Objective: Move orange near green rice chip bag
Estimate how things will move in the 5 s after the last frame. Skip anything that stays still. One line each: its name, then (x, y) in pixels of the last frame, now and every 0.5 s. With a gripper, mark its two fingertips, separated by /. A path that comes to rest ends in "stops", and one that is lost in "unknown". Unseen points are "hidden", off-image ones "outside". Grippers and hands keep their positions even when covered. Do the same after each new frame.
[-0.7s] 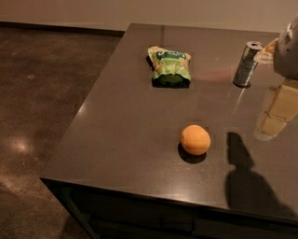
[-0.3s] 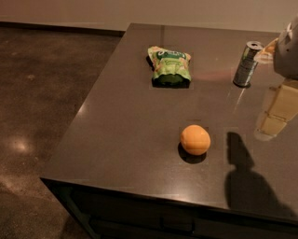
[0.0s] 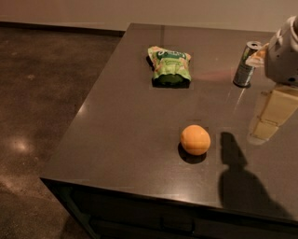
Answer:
orange: (195, 140) (195, 140) (195, 140) (195, 140) (195, 140) (195, 140) (192, 132) (186, 119) (175, 102) (173, 92) (176, 88)
robot gripper: (255, 141)/(248, 62) (232, 155)/(224, 78) (214, 169)/(206, 94) (203, 177)/(195, 107) (197, 178)/(191, 111) (193, 165)/(190, 121) (189, 150)/(188, 118) (181, 136)/(183, 106) (169, 119)/(174, 90) (166, 107)/(173, 81) (169, 101)/(177, 77)

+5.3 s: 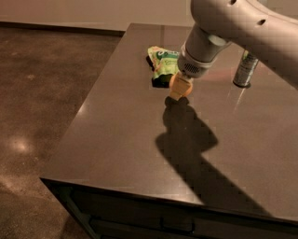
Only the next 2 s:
orange: (181, 85) (183, 83) (186, 85) (190, 86) (193, 87)
robot gripper: (174, 98)/(181, 75) (177, 95)/(184, 73) (179, 96)/(186, 75) (180, 101)/(187, 71) (181, 106)/(189, 67)

